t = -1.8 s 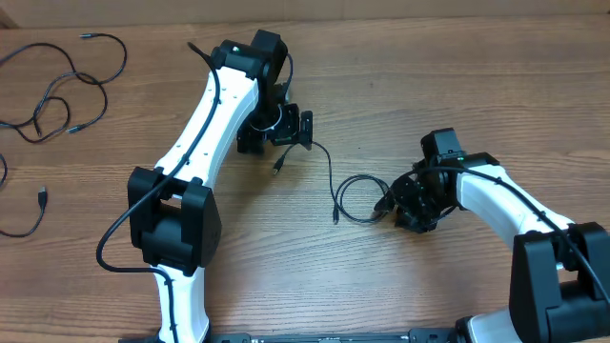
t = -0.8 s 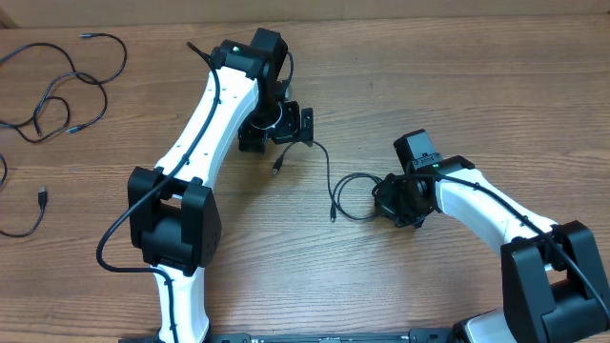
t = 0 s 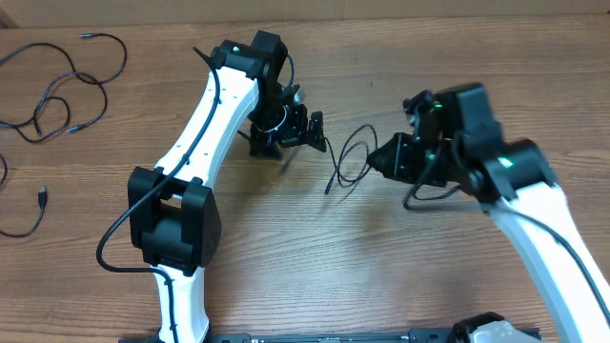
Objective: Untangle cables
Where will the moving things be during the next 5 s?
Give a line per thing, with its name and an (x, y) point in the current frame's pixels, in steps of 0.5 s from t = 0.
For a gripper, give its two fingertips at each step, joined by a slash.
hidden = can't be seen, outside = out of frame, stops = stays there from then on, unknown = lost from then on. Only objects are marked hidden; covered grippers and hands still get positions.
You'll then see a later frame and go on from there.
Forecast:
thin black USB cable: (341, 162) (363, 173) (362, 176) (345, 173) (339, 172) (323, 188) (305, 208) (298, 216) stops
robot's left gripper: (284, 158)/(326, 149) (309, 161)/(348, 157) (340, 156)/(363, 155) (349, 152)/(372, 155) (282, 157)/(327, 153) (271, 156)/(315, 149) (299, 156)/(337, 148) (237, 174)/(283, 163) (215, 177)/(264, 167) (190, 197)/(246, 184) (198, 217)/(240, 200)
robot's right gripper: (372, 161)/(372, 161) (376, 158)/(376, 158) (369, 151)/(369, 151) (358, 149)/(358, 149) (356, 147)/(356, 147) (360, 144)/(360, 144) (358, 138)/(360, 138) (368, 149)/(395, 159) (360, 154)/(401, 172) stops

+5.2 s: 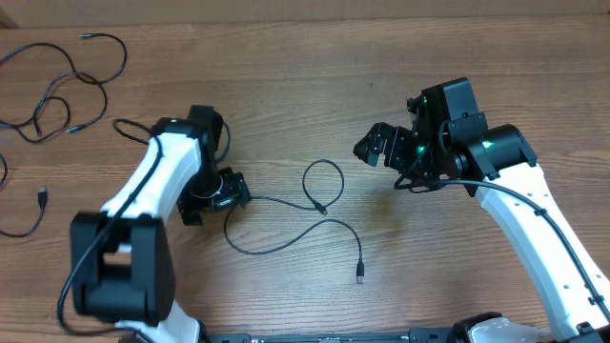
thin black USB cable: (298, 216) (298, 216) (298, 216) (298, 216) (298, 216) (298, 216) (297, 216) (298, 214) (307, 208) (328, 197) (332, 188)
robot's left gripper: (204, 223)/(242, 208) (213, 229)/(252, 218) (213, 242)/(259, 230) (205, 233)/(245, 216) (209, 225)/(249, 213) (215, 221)/(239, 214) (224, 215)/(230, 214) (218, 220)/(235, 216) (233, 224)/(233, 224) (270, 177)/(270, 177) (329, 156)/(329, 156)

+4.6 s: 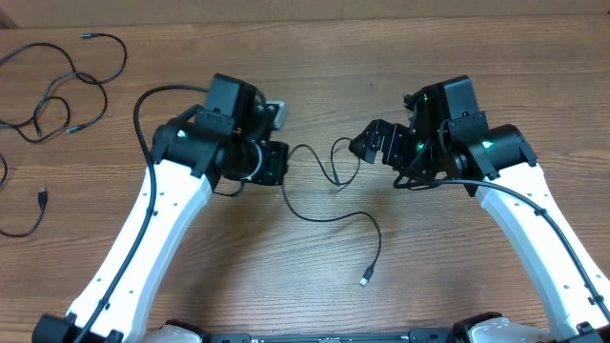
thin black USB cable: (334, 194) (331, 185) (333, 212) (337, 261) (336, 268) stops
robot's left gripper: (285, 168)/(286, 168) (338, 148)/(338, 149) (365, 151)/(365, 151) (325, 171)/(328, 174) (306, 214)/(347, 226) (293, 233)/(348, 245) (282, 271)/(333, 266) (284, 301)/(324, 293) (288, 318)/(323, 312) (296, 321)/(320, 318) (307, 323)/(308, 323)
robot's right gripper: (354, 147)/(393, 164) (351, 145)/(390, 161) (356, 143)/(396, 159) (363, 145)/(404, 163) (397, 141)/(432, 166) stops

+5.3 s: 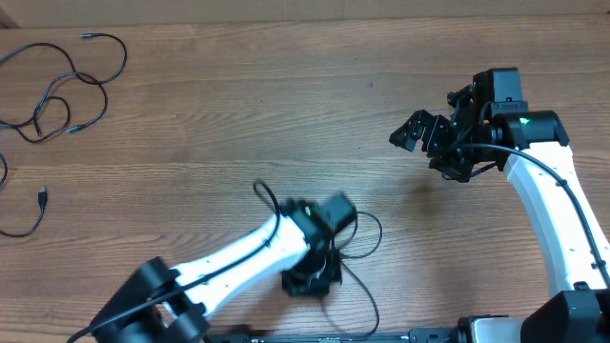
thin black USB cable: (336, 263) (326, 197) (316, 148) (328, 144) (340, 149) (340, 158) (336, 164) stops
robot's left gripper: (322, 293)/(322, 293) (327, 147)/(327, 147) (294, 101)/(294, 101) (309, 86)/(309, 86) (319, 89)/(320, 89) (310, 86)/(310, 86) (304, 91)/(314, 80) (288, 115)/(326, 82) (300, 120)/(333, 86) (314, 117)/(331, 84) (322, 107)/(331, 88)
robot's right gripper: (393, 140)/(429, 162) (375, 147)/(407, 164) (366, 144)/(395, 144) (352, 168)/(375, 136) (337, 167)/(348, 145) (343, 154)/(350, 144) (345, 142)/(345, 142) (340, 118)/(340, 118) (335, 113)/(335, 113) (333, 115)/(333, 115) (321, 121)/(321, 121)

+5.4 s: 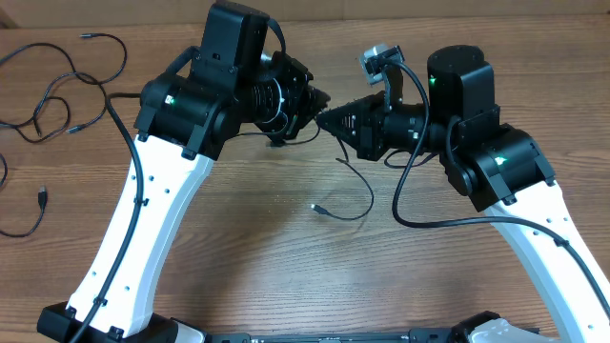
thin black USB cable: (335, 164) (322, 163) (264, 162) (245, 177) (225, 192) (195, 201) (158, 206) (132, 212) (133, 216) stops
robot's left gripper: (326, 99)/(326, 98) (305, 97)/(305, 97) (253, 101)/(253, 101) (266, 95)/(266, 95) (199, 146)/(199, 146) (146, 189)/(146, 189) (60, 215)/(60, 214) (19, 210)/(24, 206) (60, 222)/(74, 212) (52, 273)/(78, 241) (32, 274)/(56, 227)
robot's right gripper: (321, 119)/(321, 119) (314, 131)/(342, 120) (330, 130)/(372, 122) (334, 136)/(377, 129) (333, 135)/(377, 128) (333, 135)/(377, 129) (335, 134)/(379, 127) (335, 135)/(379, 129) (335, 133)/(379, 127) stops

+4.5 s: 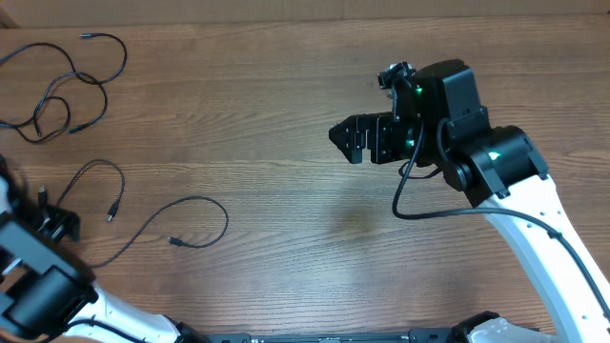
thin black USB cable: (133, 217) (133, 217) (133, 217) (129, 218) (118, 221) (96, 220) (79, 227) (74, 228) stops
robot's left gripper: (52, 273)/(78, 241) (32, 274)/(56, 227) (62, 281)/(85, 241) (67, 269)/(68, 267) (52, 276)/(53, 275) (4, 253)/(4, 253) outside outside outside outside/(23, 224) (74, 218)/(94, 183)

